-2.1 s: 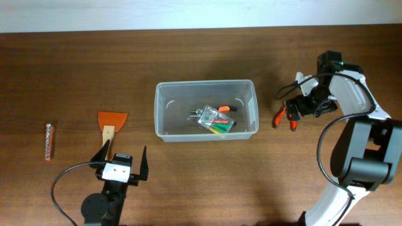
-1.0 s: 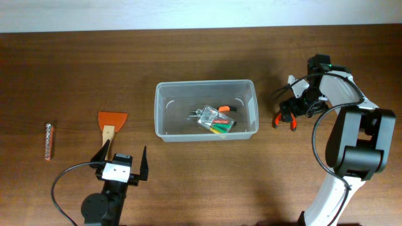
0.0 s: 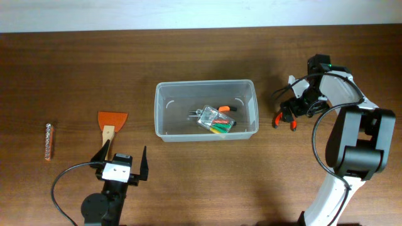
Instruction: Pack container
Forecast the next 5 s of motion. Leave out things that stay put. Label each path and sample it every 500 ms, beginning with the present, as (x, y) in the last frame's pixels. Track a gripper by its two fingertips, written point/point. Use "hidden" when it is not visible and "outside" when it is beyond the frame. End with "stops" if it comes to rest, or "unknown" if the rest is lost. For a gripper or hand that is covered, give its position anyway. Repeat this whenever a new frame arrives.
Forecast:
small red-handled pliers: (286, 117) (286, 117) (286, 117) (286, 117) (286, 117) (287, 116) (288, 116) (290, 115) (292, 114) (292, 114) (293, 110)
robot's right gripper: (285, 120)/(309, 113) (286, 120)/(310, 112) (286, 120)/(310, 112) (286, 120)/(310, 112) (286, 121)/(310, 113) (286, 120)/(309, 113) (291, 118)/(304, 114) (294, 117)/(301, 115) (295, 116)/(299, 115) stops

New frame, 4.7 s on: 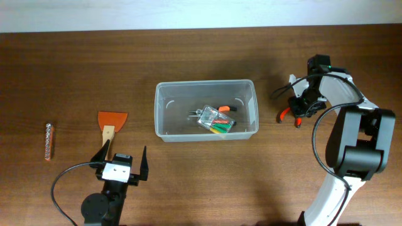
small red-handled pliers: (292, 114) (293, 107) (298, 79) (256, 82) (222, 90) (222, 96) (222, 102) (222, 108) (221, 116) (219, 120) (219, 120)
robot's right gripper: (296, 115)/(297, 115) (298, 109)/(298, 109) (303, 78)/(303, 78) (261, 83)/(261, 83) (226, 86)/(226, 86) (220, 78)/(220, 78) (225, 94)/(225, 94) (226, 106)/(226, 106) (225, 112)/(227, 109) (219, 118)/(233, 103) (243, 64)/(272, 53)

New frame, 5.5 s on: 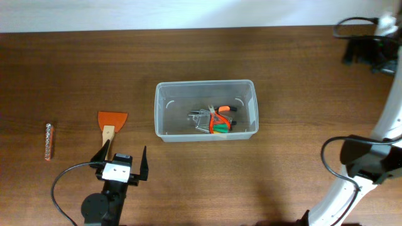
robot's left gripper: (110, 141)/(144, 147) (110, 141)/(144, 147) (110, 141)/(144, 147) (109, 141)/(143, 147) (110, 141)/(144, 147) (81, 141)/(120, 141) (80, 101)/(117, 106) (75, 120)/(106, 118) (80, 119)/(109, 117) (80, 117)/(108, 116) (108, 125)/(134, 130)
robot's right gripper: (343, 61)/(379, 70) (351, 79)/(383, 91) stops

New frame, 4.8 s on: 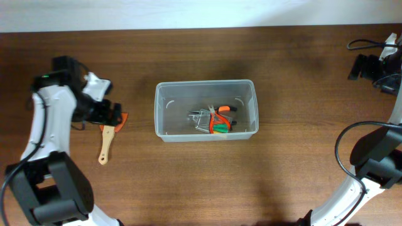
robot's left gripper: (92, 118)/(120, 121) (103, 128)/(130, 134) (92, 136)/(121, 139) (92, 141)/(121, 143) (96, 147)/(123, 149) (92, 146)/(120, 148) (90, 146)/(117, 146) (89, 146)/(117, 146) stops

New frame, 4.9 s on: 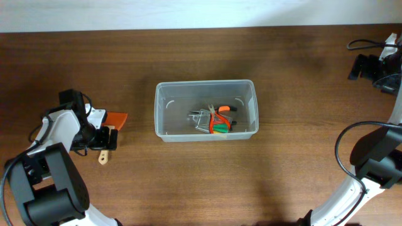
orange scraper with wooden handle: (110, 133) (110, 133) (110, 133) (110, 133) (110, 133) (110, 133) (109, 133) (108, 132) (107, 130) (104, 123) (98, 111)
robot's left gripper: (86, 147)/(114, 147) (88, 148)/(115, 148) (88, 148)/(115, 148) (88, 148)/(115, 148) (89, 148)/(115, 147) (97, 147)/(110, 146) (99, 146)/(109, 146) (101, 147)/(109, 146) (102, 146)/(108, 146) (103, 145)/(107, 145) (92, 119)/(96, 119)

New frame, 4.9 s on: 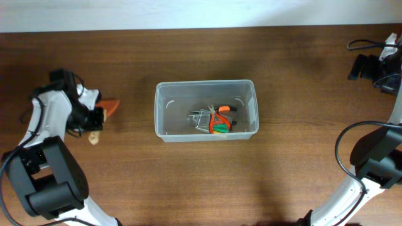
small red-handled pliers: (219, 120) (219, 120) (219, 120) (219, 120) (219, 120) (219, 120) (219, 120) (217, 120) (205, 123) (198, 123) (197, 123)
orange scraper with wooden handle: (102, 117) (97, 87) (143, 72) (205, 72) (218, 78) (225, 96) (222, 106) (218, 109) (210, 108) (204, 104) (202, 104)
robot's left gripper: (95, 127)/(100, 127) (83, 101)/(88, 101) (138, 74)/(142, 76) (197, 80)/(200, 84) (201, 82)/(203, 85) (211, 98)/(214, 102) (208, 109)/(210, 113) (204, 109)/(206, 113) (200, 104)/(205, 114) (201, 59)/(218, 86) (117, 46)/(151, 62)

